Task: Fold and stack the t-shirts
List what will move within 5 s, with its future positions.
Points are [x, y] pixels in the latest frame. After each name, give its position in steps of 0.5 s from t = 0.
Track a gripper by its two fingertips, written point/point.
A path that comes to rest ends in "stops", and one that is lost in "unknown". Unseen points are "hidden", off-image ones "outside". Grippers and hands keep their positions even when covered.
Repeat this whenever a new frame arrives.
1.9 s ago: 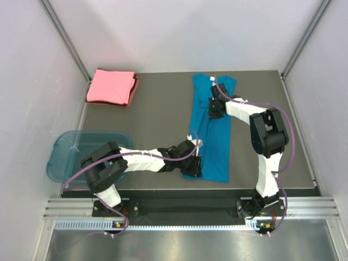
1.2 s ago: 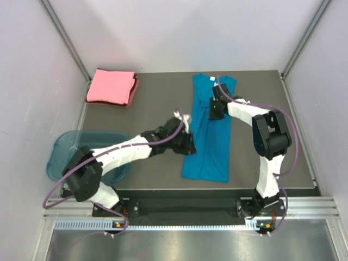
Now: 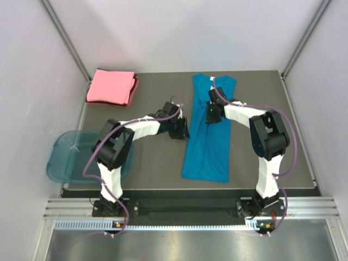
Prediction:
robot's left gripper: [185, 139]/[190, 138] [191, 138]/[191, 138] [190, 137]/[190, 137] [189, 136]/[189, 136] [188, 132]/[193, 132] [190, 119]/[195, 118] [194, 119]/[194, 119] [192, 117]/[192, 117] [186, 117]/[191, 115] [170, 146]/[176, 145] [177, 168]/[183, 167]
robot's right gripper: [207, 122]/[208, 122] [207, 122]/[207, 122] [208, 122]/[208, 122] [211, 122]/[211, 122] [209, 121]/[211, 121] [210, 113]/[211, 113] [211, 115]/[211, 115] [212, 114]/[212, 114] [209, 114]/[212, 114] [220, 139]/[229, 141] [226, 174]/[233, 176]

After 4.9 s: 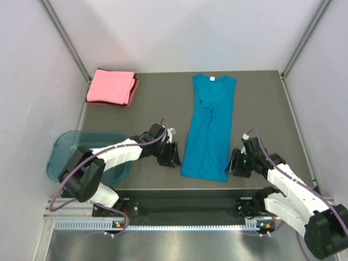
teal t-shirt: [210, 129] [210, 129] [210, 129] [211, 129] [211, 124] [212, 115] [213, 110] stops
robot's left gripper: [175, 167]/[182, 166] [179, 173]/[185, 172] [185, 174]/[185, 174] [185, 178]/[185, 178] [192, 160]/[192, 160] [192, 126]/[192, 126] [193, 109]/[193, 109] [194, 104]/[194, 104] [196, 102]/[196, 102] [191, 101]/[194, 99] [192, 102]/[194, 100]
robot's right gripper: [226, 171]/[233, 173] [222, 176]/[228, 178] [228, 179]/[228, 179] [230, 180]/[230, 180] [230, 163]/[230, 163] [232, 132]/[232, 132] [234, 115]/[234, 115] [231, 110]/[231, 110] [232, 109]/[232, 109] [227, 103]/[234, 104] [218, 93]/[226, 90]

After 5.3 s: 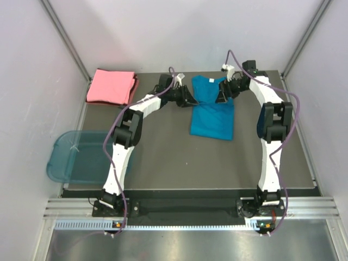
robot's left gripper: [197, 105]/[198, 104] [199, 108]/[201, 108] [200, 107]/[201, 106] [200, 104]/[202, 103] [196, 100]/[198, 99] [198, 109]/[200, 108] [200, 101]/[202, 100] [191, 99]/[195, 98] [190, 106]/[194, 105] [188, 119]/[191, 118] [189, 127]/[192, 126]
robot's right gripper: [215, 103]/[223, 98] [214, 107]/[220, 102] [212, 111]/[216, 106] [210, 108]/[212, 104] [211, 95]/[214, 94] [219, 102]/[220, 102] [219, 108]/[220, 108] [219, 101]/[221, 101] [231, 99]/[236, 100] [230, 105]/[234, 105] [229, 108]/[231, 108]

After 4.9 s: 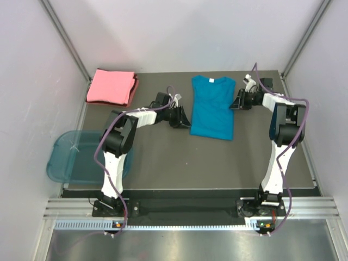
teal t-shirt: [213, 108] [213, 108] [213, 108] [213, 108] [213, 108] [213, 108] [213, 108] [213, 108] [213, 108] [213, 108] [208, 121]
robot's left gripper: [189, 127]/[192, 126] [189, 127]/[192, 126] [189, 123]/[193, 122] [194, 129]/[194, 129] [192, 133]/[192, 132] [189, 127]/[193, 126] [189, 134]/[193, 132] [187, 135]/[191, 133] [188, 139]/[193, 135] [193, 135]/[194, 134] [188, 148]/[188, 148]
robot's right gripper: [229, 108]/[231, 108] [230, 107]/[231, 107] [230, 106]/[230, 106] [231, 107]/[231, 107] [231, 108]/[231, 108] [231, 110]/[239, 113] [229, 137]/[236, 140] [231, 140]/[231, 140] [232, 140]/[232, 140] [232, 140]/[232, 140] [233, 148]/[233, 148]

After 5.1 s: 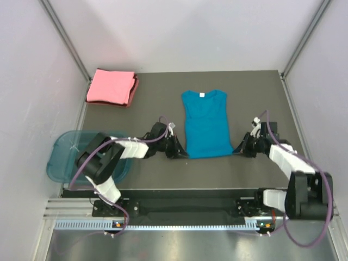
teal t-shirt: [207, 125] [204, 131] [203, 125] [204, 119] [203, 116] [203, 114] stops
robot's left gripper: [189, 156]/[189, 156] [184, 159]/[184, 159] [184, 138]/[184, 138] [183, 108]/[183, 108] [182, 100]/[182, 100] [187, 91]/[187, 91] [185, 93]/[186, 92] [176, 97]/[178, 96] [188, 120]/[190, 119] [185, 113]/[188, 112] [181, 124]/[184, 123]
robot's right gripper: [234, 153]/[234, 153] [231, 157]/[231, 157] [233, 140]/[233, 140] [228, 108]/[228, 108] [223, 98]/[223, 98] [221, 93]/[221, 93] [220, 91]/[222, 92] [221, 97]/[225, 98] [219, 115]/[221, 116] [221, 115]/[224, 116] [222, 127]/[225, 128]

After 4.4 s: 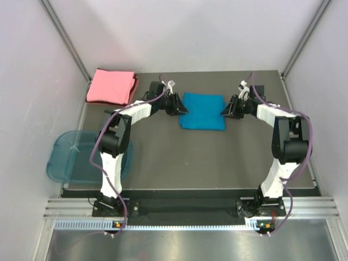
teal t-shirt: [202, 111] [202, 111] [202, 112] [201, 112] [201, 113] [201, 114] [201, 114] [202, 114] [197, 114] [168, 108] [141, 99]
robot's left gripper: [186, 113]/[188, 112] [181, 124]/[184, 122] [183, 128]/[183, 128] [183, 127]/[187, 125] [173, 100]/[181, 97] [174, 110]/[182, 108] [179, 108]/[185, 106] [186, 107]/[186, 107] [178, 107]/[178, 107] [155, 96]/[155, 96] [130, 84]/[130, 84]
robot's right gripper: [221, 115]/[223, 116] [222, 126]/[224, 127] [224, 122]/[227, 123] [226, 117]/[230, 119] stops

